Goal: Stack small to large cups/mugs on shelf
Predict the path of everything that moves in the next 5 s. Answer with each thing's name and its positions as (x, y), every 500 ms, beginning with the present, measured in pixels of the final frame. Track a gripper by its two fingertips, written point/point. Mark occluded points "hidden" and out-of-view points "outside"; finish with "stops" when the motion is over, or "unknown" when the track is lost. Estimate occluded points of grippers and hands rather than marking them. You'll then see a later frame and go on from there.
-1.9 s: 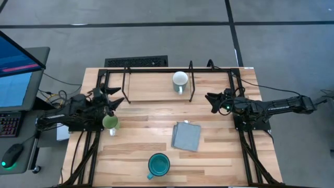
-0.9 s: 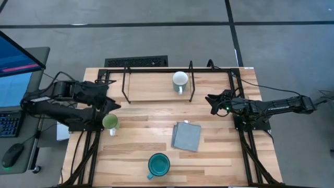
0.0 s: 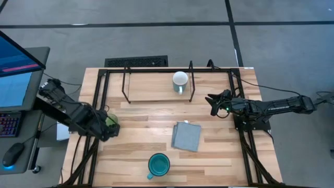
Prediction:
robot's left gripper: (101, 136)/(113, 136) (101, 134)/(113, 134) (106, 134)/(117, 134) (108, 131)/(119, 131) (110, 132)/(121, 133) (104, 133)/(116, 132) (104, 132)/(115, 132) (104, 131)/(115, 132) (106, 134)/(116, 133) (110, 131)/(116, 130) (111, 130)/(115, 129)

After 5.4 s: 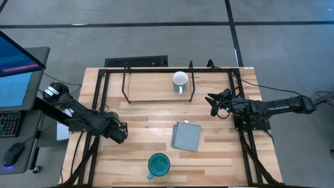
light green mug: (112, 121) (118, 114) (125, 107) (133, 100) (144, 90) (155, 80) (157, 78) hidden hidden hidden hidden
robot's left gripper: (112, 129)/(114, 129) (115, 127)/(117, 127) (122, 120)/(124, 120) (134, 106)/(135, 106) (142, 92)/(144, 92) (153, 88)/(154, 88) (154, 87)/(155, 87) (152, 87)/(154, 87) (154, 85)/(155, 85) (158, 88)/(159, 88) (156, 90)/(157, 90)

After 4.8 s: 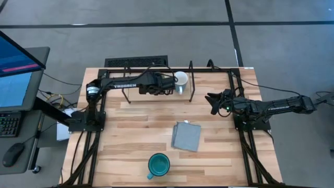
robot's left gripper: (158, 90)/(159, 90) (158, 91)/(159, 91) (158, 91)/(160, 91) (157, 92)/(162, 92) (158, 93)/(162, 93) (159, 93)/(163, 93) (160, 95)/(163, 95) (159, 99)/(162, 99) (155, 108)/(163, 110) (156, 120)/(165, 121) (160, 131)/(168, 135)

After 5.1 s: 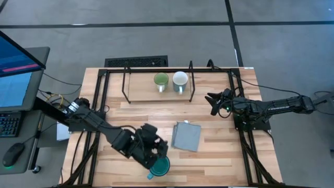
large teal mug: (159, 165) (159, 165) (159, 165) (159, 165) (159, 164) (161, 157) (163, 154) (163, 152) (162, 149) (161, 146) (160, 139)
robot's left gripper: (159, 137)/(167, 141) (146, 168)/(152, 174) (140, 173)/(147, 178) (144, 175)/(152, 180) (147, 171)/(155, 175) (148, 161)/(153, 165) (152, 156)/(156, 161) (153, 156)/(156, 160) (154, 156)/(156, 158) (153, 153)/(155, 155) (154, 149)/(157, 151)

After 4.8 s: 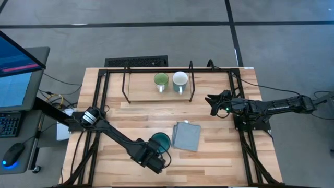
large teal mug: (160, 144) (161, 131) (159, 111) (149, 93) (143, 83) (142, 82) (141, 82) stops
robot's left gripper: (153, 151)/(155, 153) (156, 141)/(159, 142) (157, 123)/(160, 123) (145, 105)/(148, 106) (140, 93)/(143, 94) (140, 94)/(142, 94) (139, 94)/(142, 94) (139, 91)/(142, 92) stops
robot's right gripper: (205, 98)/(208, 95) (203, 102)/(206, 99) (202, 107)/(204, 104) stops

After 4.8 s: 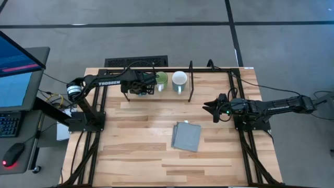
robot's left gripper: (138, 90)/(142, 91) (137, 89)/(141, 90) (137, 88)/(141, 88) (139, 85)/(142, 86) (138, 86)/(142, 87) (138, 86)/(142, 86) (137, 85)/(141, 85) (137, 84)/(141, 85) (137, 85)/(142, 85) (136, 86)/(145, 87) (134, 103)/(144, 104)

